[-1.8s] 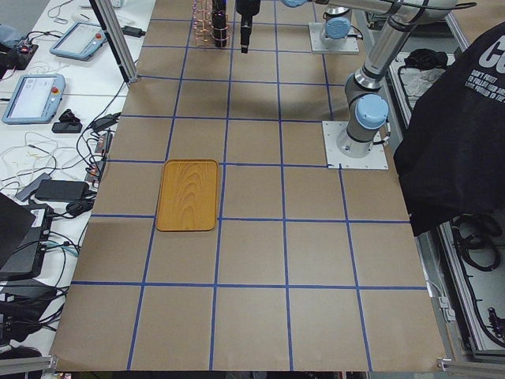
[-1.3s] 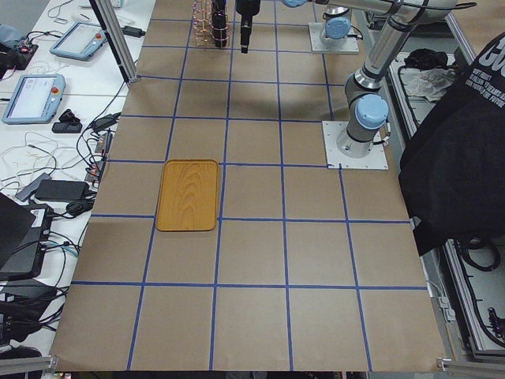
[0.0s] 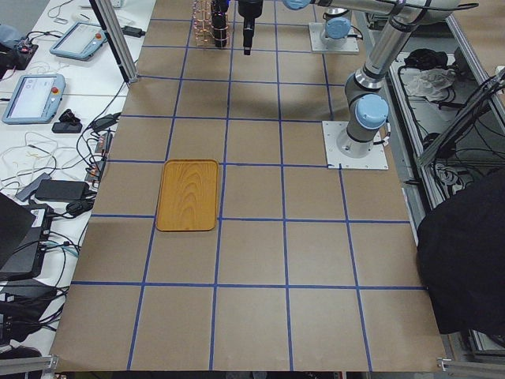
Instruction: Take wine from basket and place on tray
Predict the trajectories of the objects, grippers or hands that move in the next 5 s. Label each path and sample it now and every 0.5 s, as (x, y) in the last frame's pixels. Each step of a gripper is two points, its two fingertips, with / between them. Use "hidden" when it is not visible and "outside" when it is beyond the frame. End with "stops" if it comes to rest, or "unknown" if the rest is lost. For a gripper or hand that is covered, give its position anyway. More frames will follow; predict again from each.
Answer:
dark wine bottle: (220, 19) (220, 19) (220, 19) (220, 19) (220, 18) (220, 16) (220, 10) (222, 4) (228, 6) (233, 8) (234, 31)
robot's right gripper: outside outside outside outside outside outside outside outside outside outside (243, 3)/outside

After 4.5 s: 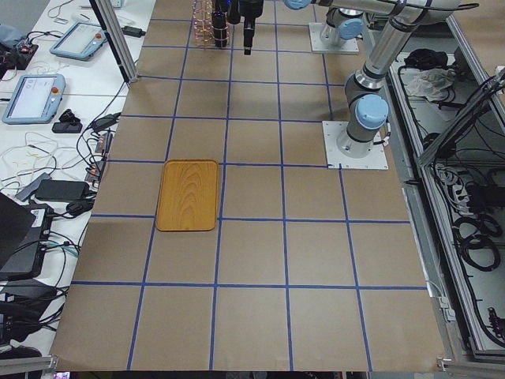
dark wine bottle: (234, 8) (234, 32) (235, 55) (244, 62) (253, 69) (262, 77) stops
robot's left gripper: (247, 54)/(249, 39) (247, 54)/(249, 39) (247, 55)/(249, 39) (247, 54)/(248, 38) (247, 54)/(248, 38) (247, 54)/(248, 38) (247, 54)/(248, 38) (247, 55)/(249, 39) (248, 56)/(249, 40) (254, 49)/(253, 34) (261, 50)/(257, 36)
robot's right gripper: outside (242, 4)/outside (241, 35)/(242, 30) (247, 53)/(248, 48) (259, 59)/(260, 54) (266, 60)/(267, 55) (265, 61)/(267, 51) (254, 47)/(258, 35) (233, 11)/outside outside outside

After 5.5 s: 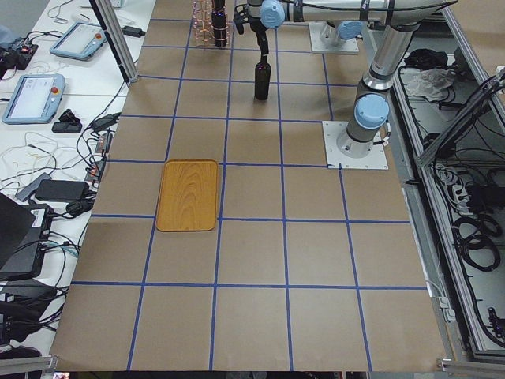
dark wine bottle: (263, 77) (263, 77) (263, 77) (262, 76) (253, 77) (239, 80) (225, 82) (209, 117) (198, 147) (192, 165) (191, 167)
robot's left gripper: (265, 59)/(261, 45) (266, 60)/(262, 47) (267, 61)/(263, 49) (267, 59)/(265, 51) (266, 57)/(265, 52) (253, 49)/(253, 44) (231, 58)/(231, 52) (212, 94)/(213, 87) (202, 134)/(205, 127) (193, 151)/(196, 144) (192, 157)/(196, 149)

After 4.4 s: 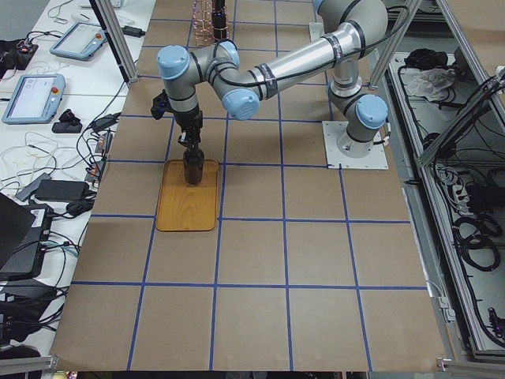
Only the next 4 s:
robot's left gripper: (194, 149)/(198, 142) (192, 155)/(196, 148) (190, 161)/(198, 144) (204, 134)/(210, 115) (219, 73)/(222, 57) (231, 48)/(233, 34) (231, 43)/(232, 29) (233, 50)/(234, 36) (237, 54)/(237, 39)

